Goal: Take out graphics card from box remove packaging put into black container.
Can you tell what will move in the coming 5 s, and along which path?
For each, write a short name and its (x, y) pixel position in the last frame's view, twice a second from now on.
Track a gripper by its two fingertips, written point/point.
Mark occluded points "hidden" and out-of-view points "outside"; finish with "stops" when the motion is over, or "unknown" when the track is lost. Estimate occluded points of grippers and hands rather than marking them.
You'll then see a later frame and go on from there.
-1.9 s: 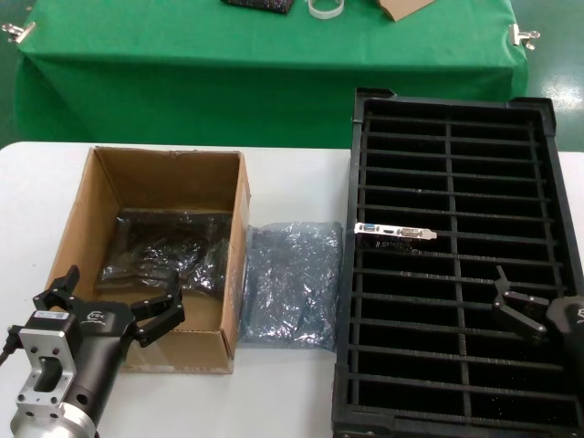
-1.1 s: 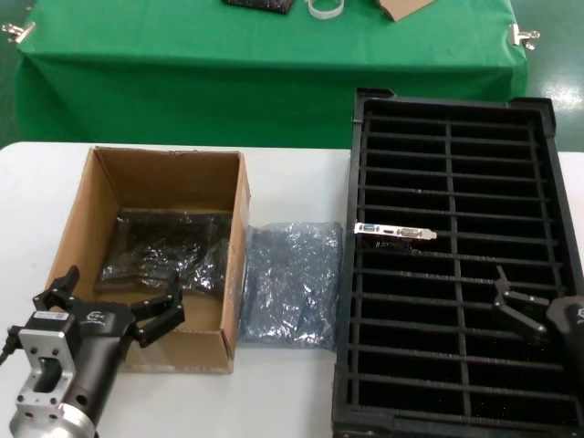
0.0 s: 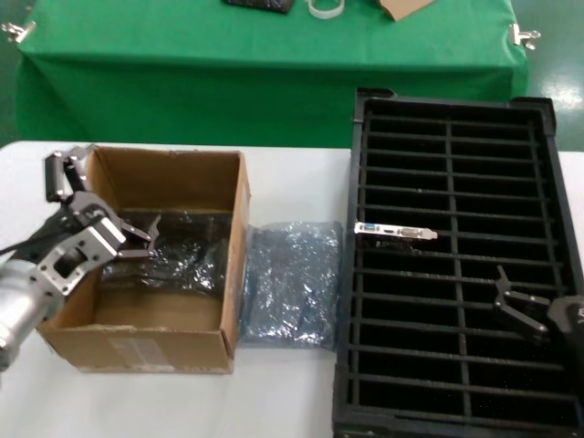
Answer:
graphics card: (166, 251) (166, 251) (166, 251) (166, 251) (169, 245) (171, 239) (171, 238) (172, 237) (173, 235) (173, 228) (172, 218)
translucent anti-static bag: (166, 252) (166, 252) (166, 252) (166, 252) (169, 246) (171, 240) (171, 239) (171, 238) (173, 235) (172, 228) (169, 220)
robot's left gripper: (98, 149)/(158, 219) (188, 151)/(207, 228) (208, 193)/(206, 269) (187, 221)/(177, 295) (160, 200)/(155, 272) (151, 184)/(150, 255) (158, 190)/(157, 256) (153, 208)/(151, 255) (169, 223)/(167, 248) (160, 231)/(159, 239) (167, 208)/(167, 212)

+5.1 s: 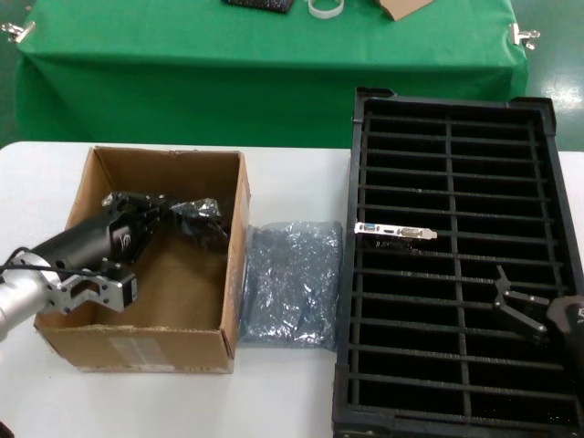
graphics card: (172, 216) (162, 172) (158, 141) (187, 124) (244, 151) (261, 157) (261, 140) (262, 134) (265, 143) (268, 156) (273, 165)
translucent anti-static bag: (169, 218) (165, 173) (158, 134) (184, 120) (240, 148) (256, 154) (255, 138) (259, 133) (263, 141) (267, 149) (268, 157)
robot's left gripper: (171, 202)/(171, 206) (148, 154)/(149, 158) (122, 115)/(125, 120) (156, 99)/(159, 104) (208, 125)/(211, 130) (227, 127)/(229, 132) (229, 111)/(231, 116) (236, 103)/(238, 109) (245, 119)/(247, 124) (248, 117)/(250, 122) (254, 134)/(256, 139)
robot's right gripper: (491, 272)/outside (491, 272)/outside (491, 270)/outside (416, 193)/(514, 155) (320, 190)/(400, 127) (301, 181)/(367, 122) (293, 179)/(336, 138) (287, 181)/(303, 164) (292, 181)/(298, 175) (281, 193)/(296, 176) (275, 209)/(304, 176)

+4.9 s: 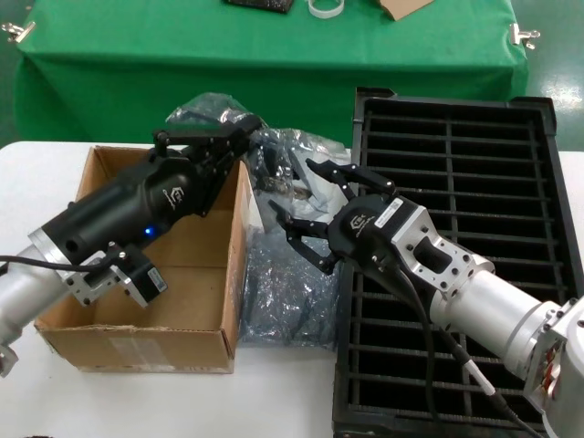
graphics card: (272, 163) (276, 172) (274, 176) (271, 180) (268, 184) (270, 182) (271, 179) (271, 180) (271, 181) (274, 186) (277, 191)
translucent anti-static bag: (267, 156) (270, 163) (269, 167) (267, 172) (265, 174) (268, 172) (268, 170) (267, 170) (266, 170) (268, 174) (272, 180)
robot's left gripper: (253, 128)/(254, 133) (254, 141)/(256, 146) (243, 137)/(245, 142) (248, 142)/(250, 147) (247, 141)/(249, 146) (247, 140)/(249, 145) (246, 143)/(248, 148) (245, 147)/(247, 152) (245, 145)/(247, 150) (247, 150)/(249, 155) (250, 158)/(252, 163)
robot's right gripper: (274, 208)/(302, 177) (282, 203)/(302, 181) (280, 202)/(294, 186) (277, 205)/(291, 189) (260, 230)/(295, 186) (266, 221)/(292, 189) (273, 210)/(283, 198) (277, 207)/(281, 202) (273, 212)/(280, 203) (266, 223)/(286, 197) (272, 217)/(286, 200)

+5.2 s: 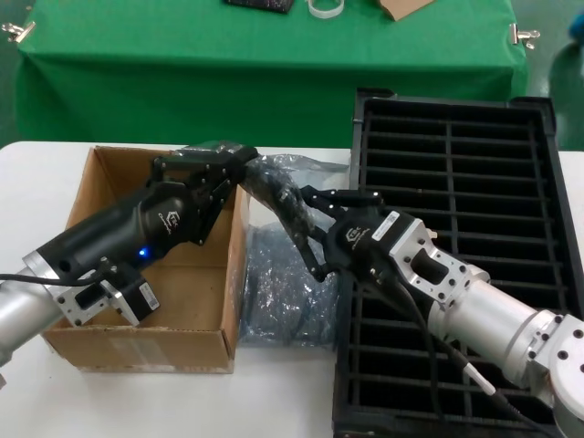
graphics card: (278, 193) (282, 186) (287, 179) (291, 173) (313, 165) (362, 154) (411, 144) (447, 137) (460, 136) (471, 139) (479, 139)
translucent anti-static bag: (273, 183) (271, 176) (260, 157) (243, 129) (236, 119) (243, 135) (251, 152) (268, 187) (293, 229) (293, 201) (294, 201)
robot's left gripper: (249, 157)/(251, 162) (249, 165)/(250, 170) (247, 161)/(248, 165) (229, 142)/(230, 146) (176, 103)/(178, 107) (131, 53)/(136, 57) (161, 102)/(167, 105) (224, 228)/(229, 229) (263, 252)/(267, 251) (262, 219)/(266, 217) (273, 223)/(278, 221)
robot's right gripper: (275, 214)/(288, 199) (288, 201)/(296, 191) (291, 196)/(300, 186) (300, 196)/(309, 186) (341, 193)/(350, 184) (425, 174)/(436, 165) (440, 167)/(451, 158) (456, 167)/(469, 158) (465, 168)/(478, 160) (478, 173)/(492, 165) (484, 169)/(497, 161)

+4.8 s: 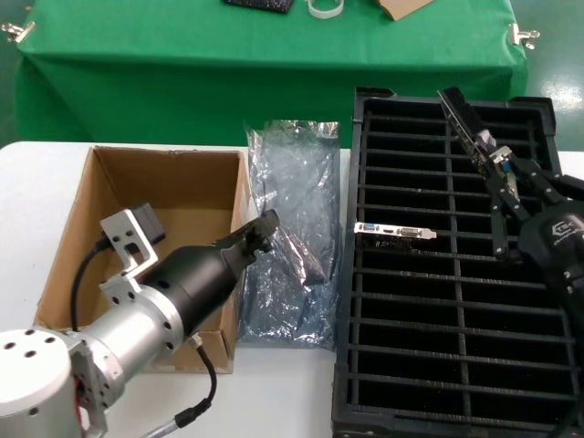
graphics card: (477, 140) (482, 138) (480, 140) (479, 141) (479, 143) (458, 134) (427, 80) (385, 47) (378, 164) (438, 258) (505, 272)
translucent anti-static bag: (295, 199) (294, 205) (301, 206) (296, 214) (293, 245) (292, 254) stops
robot's left gripper: (268, 220)/(273, 218) (267, 222)/(271, 221) (274, 223)/(279, 222) (272, 232)/(277, 231) (260, 242)/(272, 240) (252, 213)/(288, 207) (205, 203)/(276, 198) (165, 220)/(246, 212) (136, 194)/(219, 181) (129, 190)/(212, 175) (119, 194)/(200, 179)
robot's right gripper: (482, 172)/(496, 164) (486, 170)/(500, 163) (485, 173)/(498, 166) (484, 174)/(498, 167) (484, 177)/(498, 169) (478, 173)/(492, 166) (431, 116)/(443, 105) (400, 45)/(413, 30) (410, 222)/(415, 204) (507, 281)/(508, 267) (537, 283)/(540, 271)

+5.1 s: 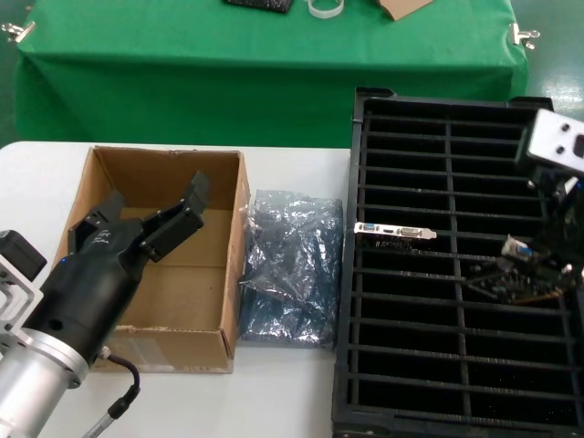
graphics card: (518, 275) (496, 253) (475, 251) (463, 256) (454, 257) (443, 263) (447, 268) (447, 274) (451, 276) (448, 272) (441, 255)
translucent anti-static bag: (292, 253) (292, 253) (292, 253) (292, 253) (292, 253) (292, 253) (292, 253) (292, 253) (293, 254) (293, 251) (295, 239)
black slotted container: (459, 263) (459, 263) (459, 263) (459, 263) (459, 263) (459, 263) (459, 263) (459, 263) (460, 265) (458, 262) (455, 250)
graphics card with silver bracket: (394, 240) (394, 240) (394, 240) (394, 240) (394, 240) (394, 240) (394, 240) (394, 240) (394, 242) (393, 239) (392, 224)
robot's left gripper: (118, 196)/(199, 180) (114, 199)/(193, 182) (111, 197)/(190, 180) (113, 197)/(191, 180) (110, 197)/(187, 179) (107, 197)/(183, 178) (105, 199)/(181, 179) stops
robot's right gripper: (533, 274)/(535, 261) (501, 246)/(502, 233) (470, 251)/(469, 239) (459, 261)/(458, 249) (452, 257)/(451, 245) (440, 262)/(440, 250) (444, 267)/(444, 256) (442, 276)/(441, 264) (448, 279)/(446, 268) (439, 269)/(437, 258) (429, 250)/(428, 239)

